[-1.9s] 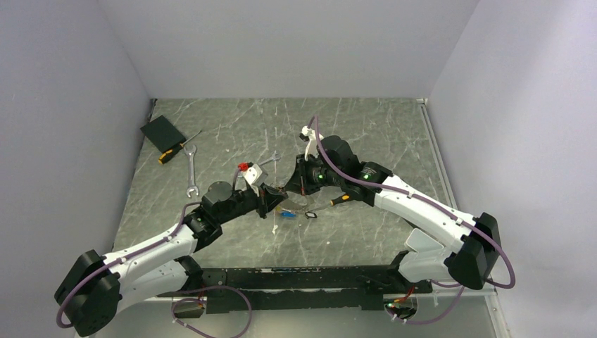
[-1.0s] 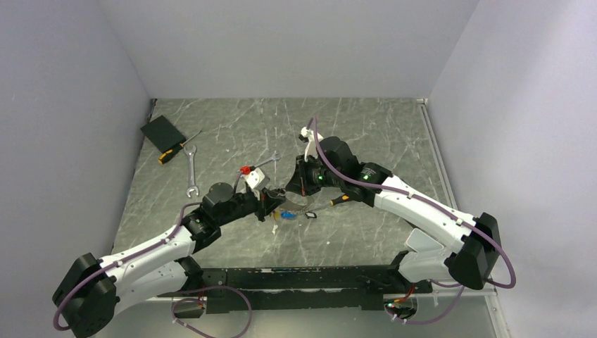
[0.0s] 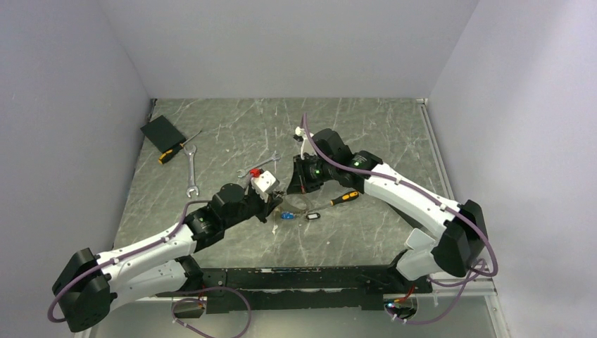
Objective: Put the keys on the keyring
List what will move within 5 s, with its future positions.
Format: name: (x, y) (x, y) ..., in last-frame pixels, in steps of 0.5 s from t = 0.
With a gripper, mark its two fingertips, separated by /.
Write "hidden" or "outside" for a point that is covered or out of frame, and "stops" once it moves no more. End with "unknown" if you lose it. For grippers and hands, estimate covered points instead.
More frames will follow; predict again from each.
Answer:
key with blue tag: (288, 216) (290, 215) (303, 212) (306, 204) (306, 204) (305, 206) (302, 209) (302, 211) stops
key with black tag: (312, 216) (320, 212) (322, 206) (323, 203) stops
key with yellow tag: (278, 213) (278, 217) (287, 215) (285, 214) (285, 214) (287, 212) (289, 208) (287, 206) hidden hidden (292, 216)
robot's left gripper: (281, 199)/(281, 199) (282, 208)/(282, 208) (283, 214)/(283, 214) (281, 215)/(281, 215) (283, 214)/(283, 214) (277, 211)/(283, 220) (281, 208)/(290, 224) (279, 202)/(288, 219) (285, 201)/(292, 213) (289, 200)/(296, 211) (297, 205)/(297, 205)
robot's right gripper: (288, 191)/(288, 191) (288, 199)/(288, 199) (290, 209)/(290, 209) (289, 212)/(289, 212) (289, 212)/(289, 212) (291, 206)/(291, 206) (294, 202)/(294, 202) stops

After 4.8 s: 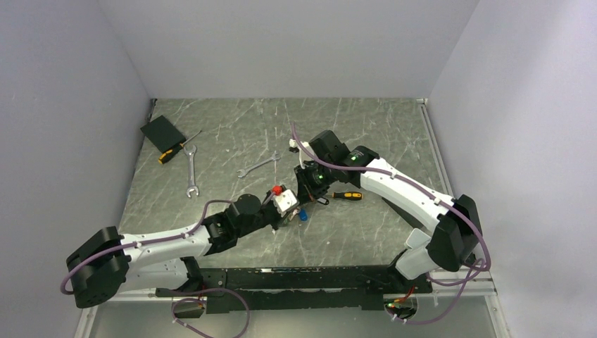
large metal keyring: (300, 204) (298, 204) (295, 205) (293, 205) (292, 208) (295, 209) (296, 210) (295, 211) (293, 211) stops
key with yellow tag: (292, 216) (292, 216) (293, 216) (291, 217) (290, 220) (288, 222) (291, 222) (292, 222) (290, 225) stops
robot's right gripper: (298, 203)/(298, 203) (294, 204)/(301, 200) (296, 199)/(304, 193) (289, 199)/(294, 193) (289, 201)/(295, 191) (296, 211)/(302, 198) (296, 212)/(300, 199) (292, 212)/(296, 203) (290, 210)/(292, 205) (290, 210)/(291, 207) (290, 211)/(290, 210)

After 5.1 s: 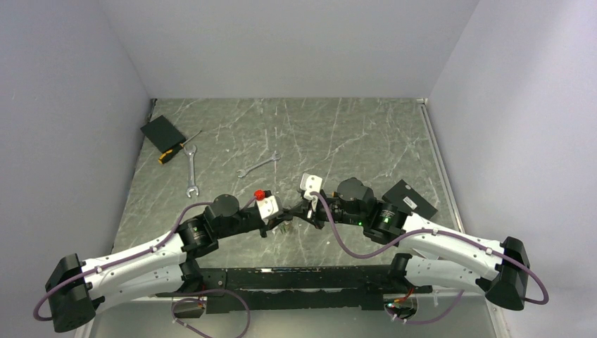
large metal keyring: (290, 213) (291, 212) (293, 210) (294, 210) (295, 209) (296, 209) (296, 210) (296, 209) (297, 205) stops
robot's left gripper: (293, 214)/(293, 214) (294, 214)/(294, 214) (294, 211)/(294, 211) (292, 208)/(292, 208) (293, 210)/(293, 210) (293, 210)/(293, 210) (296, 210)/(296, 210) (294, 211)/(294, 211) (290, 210)/(290, 210) (289, 200)/(292, 208) (287, 190)/(295, 214)
robot's right gripper: (290, 211)/(290, 210) (290, 210)/(290, 210) (291, 205)/(291, 205) (292, 202)/(292, 202) (291, 197)/(296, 193) (290, 203)/(294, 197) (288, 207)/(290, 202) (288, 206)/(288, 206) (286, 205)/(286, 205) (289, 200)/(289, 200) (293, 199)/(293, 199)

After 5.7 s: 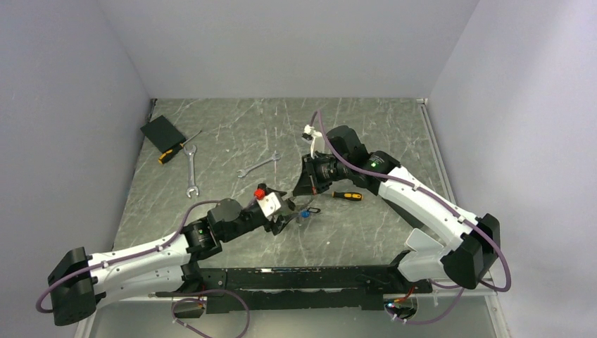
large metal keyring: (299, 203) (301, 203) (301, 207) (299, 215) (298, 219) (298, 218) (296, 214) (297, 207) (297, 201) stops
key with blue tag: (304, 215) (306, 215) (307, 217) (302, 221) (297, 224) (296, 225) (297, 224) (298, 222) (296, 220) stops
key with black tag: (313, 210) (315, 212) (315, 215) (311, 219) (309, 223) (308, 223) (306, 222) (306, 218) (306, 215) stops
robot's left gripper: (287, 194)/(298, 213) (293, 198)/(295, 203) (291, 201)/(293, 207) (294, 211)/(295, 216) (291, 213)/(292, 219) (291, 214)/(293, 220) (295, 206)/(297, 212) (295, 199)/(297, 205) (294, 195)/(297, 200) (293, 191)/(296, 195) (293, 190)/(296, 195)
robot's right gripper: (294, 192)/(294, 192) (294, 194)/(294, 194) (298, 205)/(298, 205) (300, 215)/(300, 215) (300, 220)/(300, 220) (298, 219)/(300, 217) (295, 212)/(301, 202) (303, 204)/(312, 194) (302, 195)/(308, 191) stops

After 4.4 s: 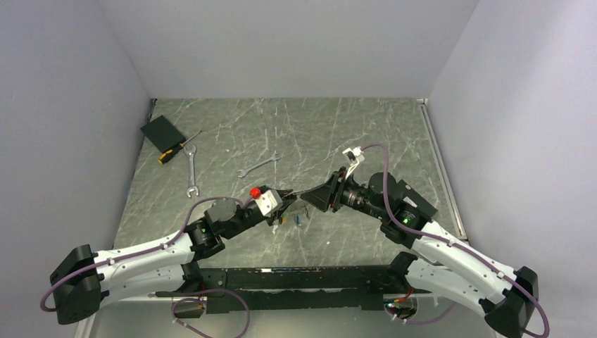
large metal keyring: (297, 200) (296, 201) (296, 201) (296, 201) (295, 200) (295, 201) (295, 204) (295, 208) (296, 213) (295, 212) (296, 208)
key with black tag: (307, 213) (305, 212) (305, 212) (306, 211) (306, 212) (304, 215) (302, 215) (302, 219) stops
key with yellow tag: (285, 220) (285, 219) (285, 218) (284, 219) (283, 220) (281, 221) (281, 223) (279, 227) stops
robot's left gripper: (294, 192)/(297, 197) (293, 191)/(296, 195) (293, 191)/(296, 195) (292, 190)/(295, 195) (292, 191)/(295, 196) (292, 192)/(295, 197) (292, 196)/(295, 201) (293, 200)/(296, 205) stops
robot's right gripper: (301, 194)/(307, 191) (299, 196)/(304, 193) (299, 197)/(303, 195) (298, 196)/(302, 194) (297, 191)/(299, 191) (299, 191)/(299, 191) (295, 193)/(295, 193) (298, 200)/(298, 200) (299, 206)/(299, 206) (298, 208)/(304, 202) (302, 212)/(309, 206)

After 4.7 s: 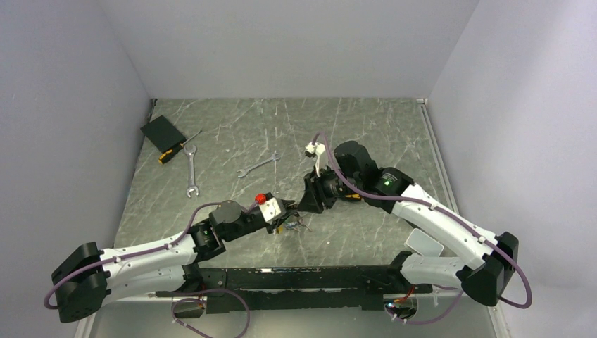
large metal keyring: (295, 212) (296, 205) (296, 202) (293, 207) (292, 207) (292, 204) (292, 204) (291, 203) (288, 204) (282, 206) (272, 187)
key with blue tag: (292, 225) (295, 222) (291, 224) (284, 233) (285, 233) (285, 230) (291, 229) (289, 226) hidden hidden (281, 191)
key with black tag: (300, 221) (300, 220) (299, 221) (295, 228) (293, 227) hidden hidden (299, 220) hidden hidden (285, 180)
key with yellow tag: (281, 230) (279, 227) (276, 227) (271, 232) (272, 232) (273, 230) (274, 229) (276, 227) (281, 223) hidden (254, 190)
key with green tag: hidden hidden hidden (275, 223) (276, 223) (277, 222) (279, 222) (280, 220) (277, 223) hidden (257, 183)
robot's left gripper: (295, 203)/(298, 208) (294, 200)/(296, 205) (287, 195)/(291, 199) (285, 201)/(287, 206) (284, 199)/(286, 203) (284, 198)/(287, 202) (286, 198)/(289, 203) (287, 196)/(290, 200) (285, 200)/(288, 205) (276, 195)/(280, 200) (226, 170)/(253, 188)
robot's right gripper: (298, 208)/(303, 201) (305, 209)/(313, 201) (305, 206)/(317, 196) (299, 210)/(310, 194) (300, 215)/(308, 198) (291, 226)/(296, 205) (289, 214)/(293, 204) (288, 205)/(289, 203) (286, 197)/(287, 196) (287, 207)/(287, 207) (273, 180)/(273, 180)

